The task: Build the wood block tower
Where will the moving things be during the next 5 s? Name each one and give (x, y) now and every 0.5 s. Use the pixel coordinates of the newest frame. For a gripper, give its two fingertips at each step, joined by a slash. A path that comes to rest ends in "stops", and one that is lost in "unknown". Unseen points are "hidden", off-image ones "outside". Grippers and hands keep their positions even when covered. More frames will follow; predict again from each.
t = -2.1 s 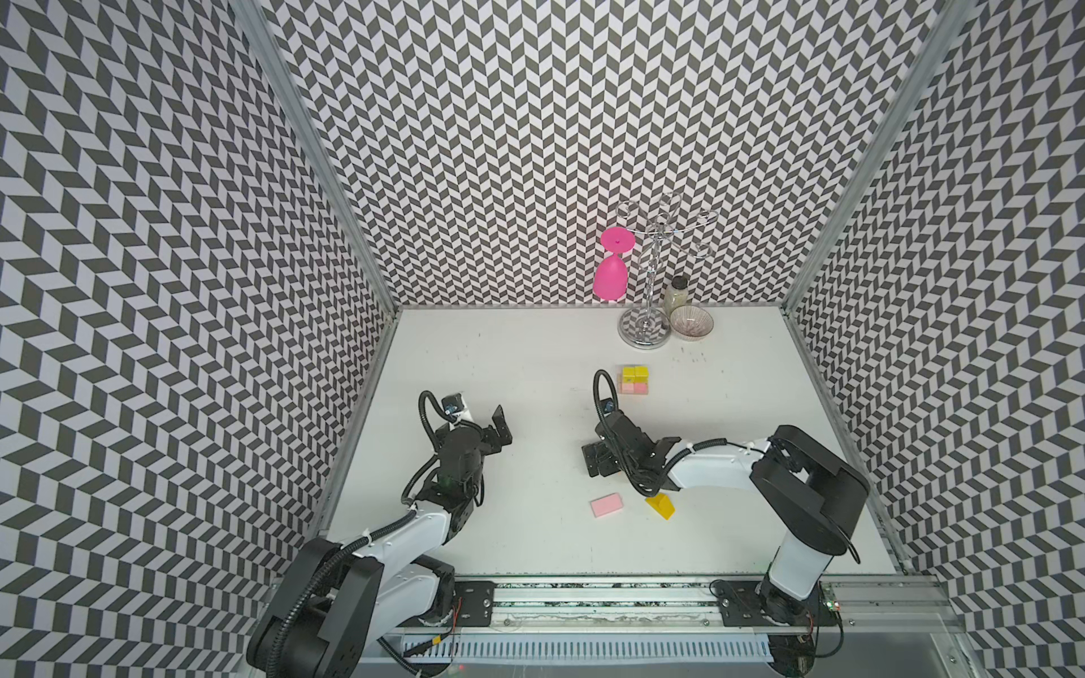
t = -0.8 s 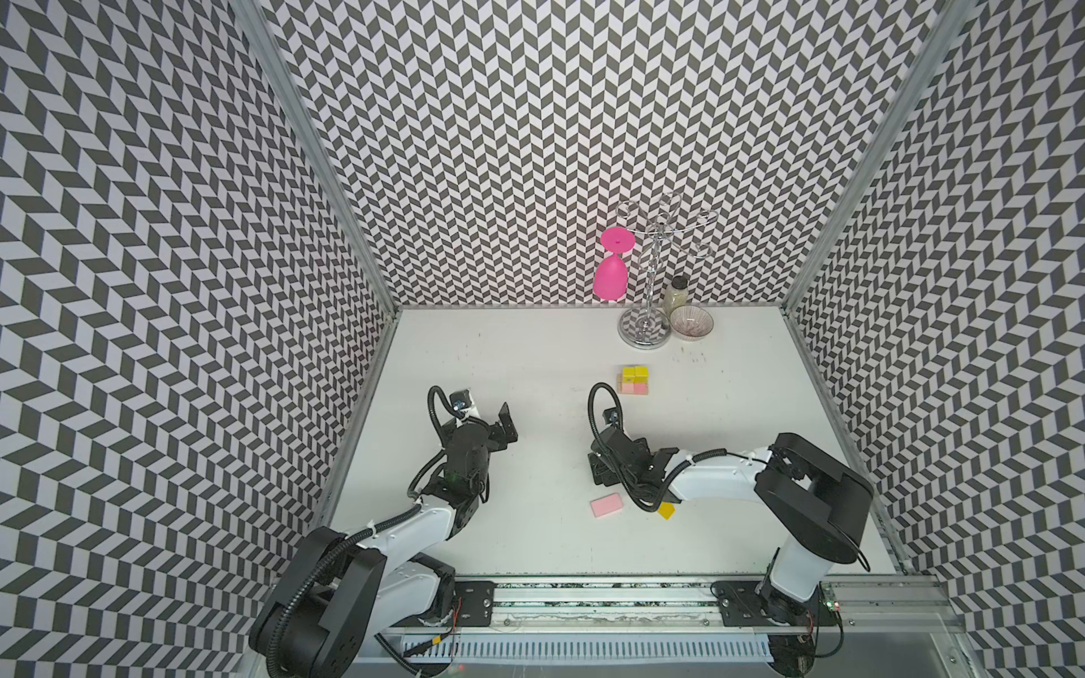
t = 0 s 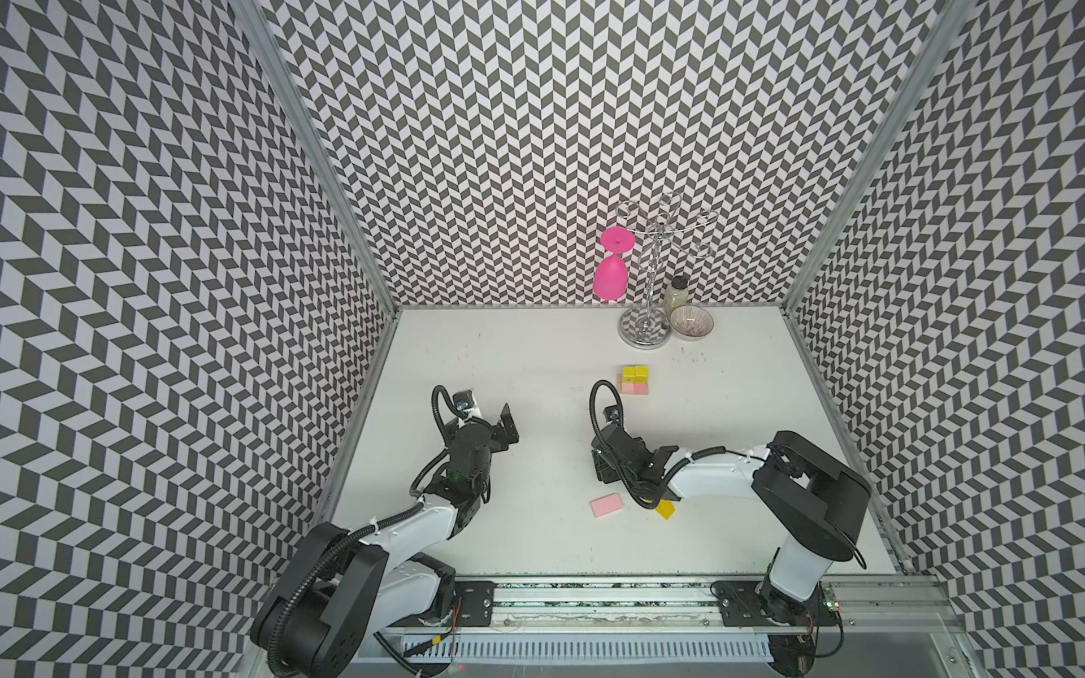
orange block: hidden hidden (610, 454) (625, 429) hidden hidden hidden hidden hidden hidden hidden
right gripper: (600, 481)/(612, 471) (604, 487)/(614, 475) (607, 477)/(617, 466) (621, 442)/(632, 432) (627, 400)/(639, 388) (619, 378)/(632, 366) stops

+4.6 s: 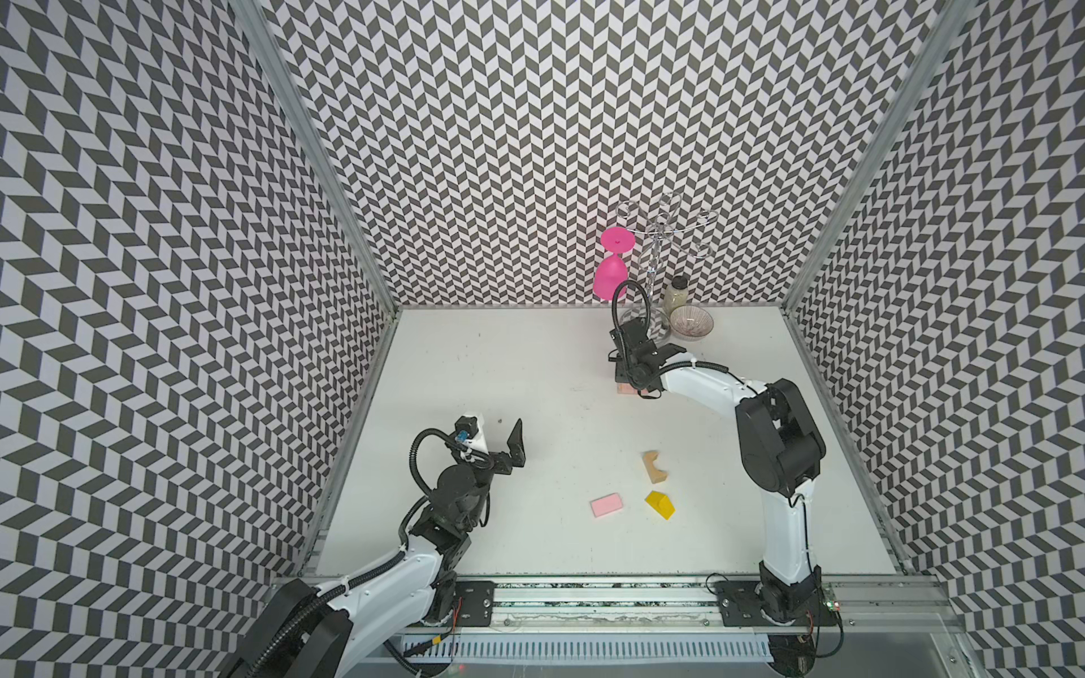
right gripper: (617, 380)/(632, 368) (617, 381)/(632, 368) (619, 383)/(632, 370) (617, 385)/(632, 370) (616, 385)/(632, 369) (615, 385)/(632, 368) (617, 394)/(630, 375) (625, 440)/(626, 411) (622, 488)/(613, 458) (599, 530)/(589, 500) (594, 527)/(582, 502)

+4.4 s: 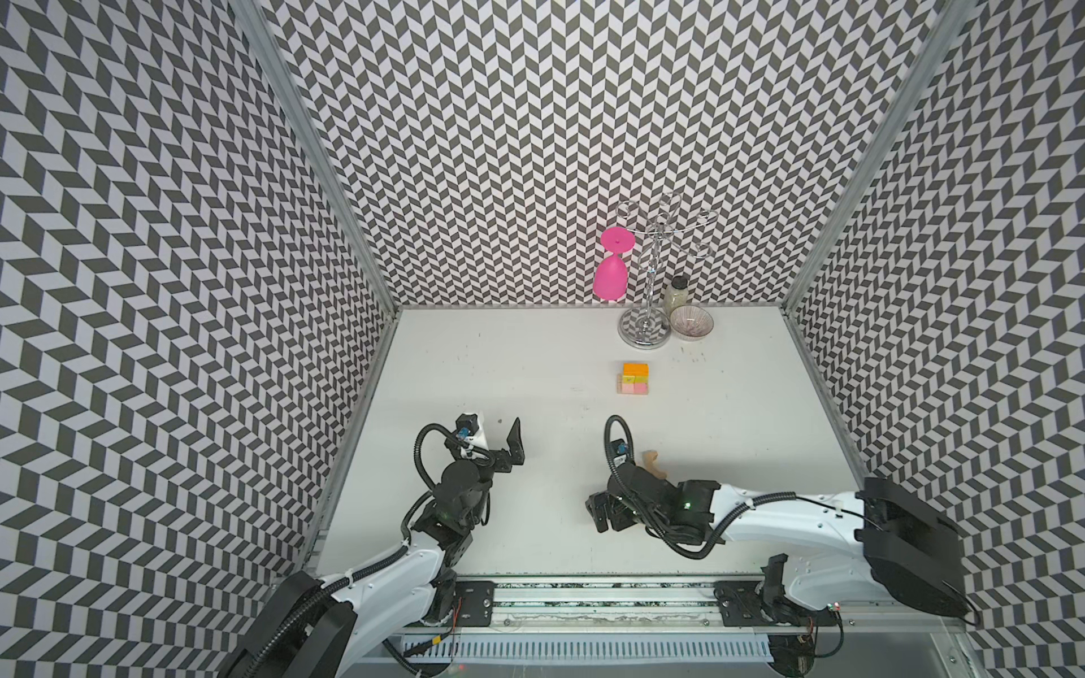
left gripper: (475, 415)/(517, 417) (475, 415)/(517, 417) (475, 415)/(517, 417) (475, 415)/(517, 415) (487, 416)/(530, 420) (517, 417)/(557, 428) (529, 419)/(568, 434) stops
right gripper: (600, 531)/(590, 500) (595, 527)/(583, 501) (590, 524)/(577, 503) (578, 497)/(566, 480) (626, 414)/(620, 393) (635, 372)/(634, 355) (632, 366)/(633, 351) (628, 368)/(629, 352) (624, 371)/(626, 354) stops

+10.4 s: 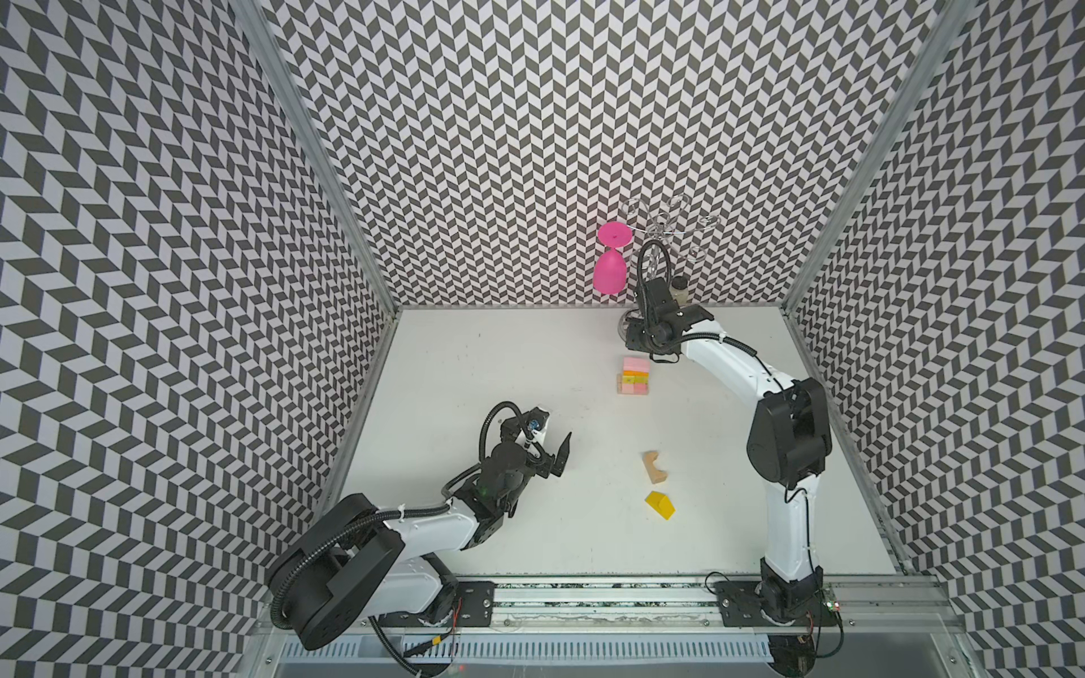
left gripper: (532, 417)/(570, 432) (532, 417)/(570, 431) (532, 417)/(570, 431) (532, 417)/(570, 431) (532, 417)/(570, 431) (544, 412)/(579, 426) (573, 399)/(603, 414) (601, 386)/(626, 402) (605, 378)/(629, 391) stops
right gripper: (629, 349)/(631, 329) (628, 355)/(629, 337) (627, 358)/(629, 341) (627, 358)/(629, 341) (627, 361)/(629, 344) (632, 368)/(633, 349) (643, 380)/(644, 358) (654, 392)/(654, 366) (659, 403)/(659, 376) (648, 400)/(649, 375) (645, 399)/(646, 373)

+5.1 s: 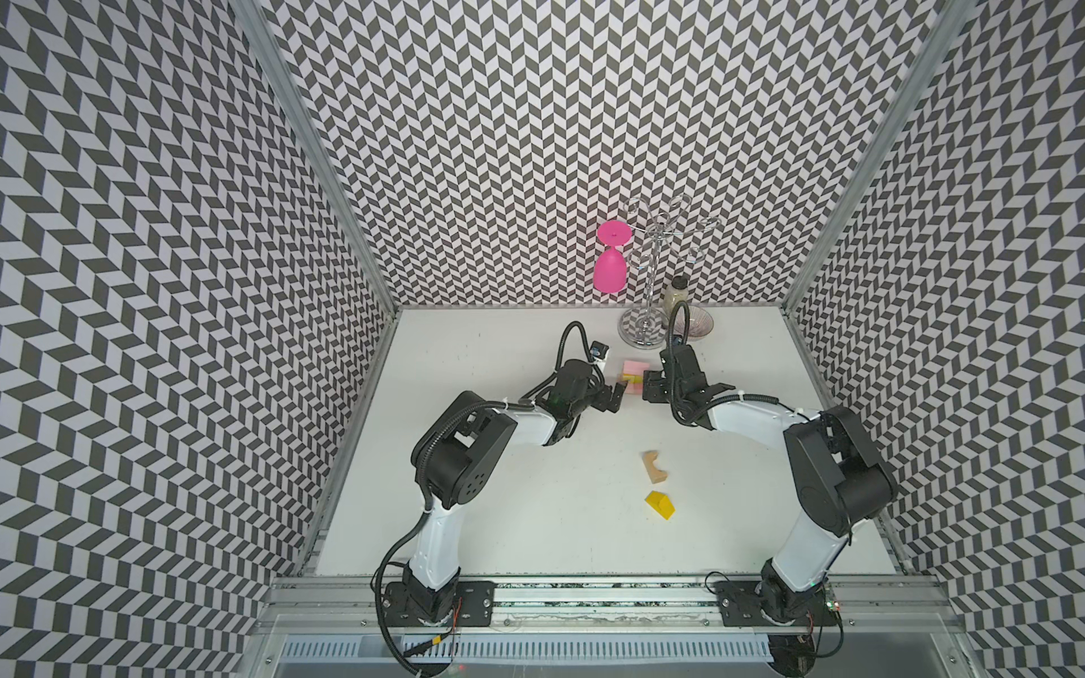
left gripper: (605, 371)/(626, 383) (605, 371)/(624, 383) (605, 370)/(626, 380) (605, 368)/(624, 378) (604, 367)/(623, 376) (604, 365)/(622, 374) (603, 365)/(622, 373) (594, 365)/(618, 374) (588, 381)/(619, 393) (622, 425)/(644, 443) (648, 442)/(659, 459)
right gripper: (644, 398)/(646, 373) (644, 397)/(646, 371) (644, 397)/(646, 371) (646, 395)/(647, 371) (647, 394)/(648, 370) (647, 393)/(649, 370) (647, 395)/(650, 371) (654, 397)/(657, 371) (682, 399)/(687, 373) (721, 413)/(735, 390) (735, 415)/(752, 394)

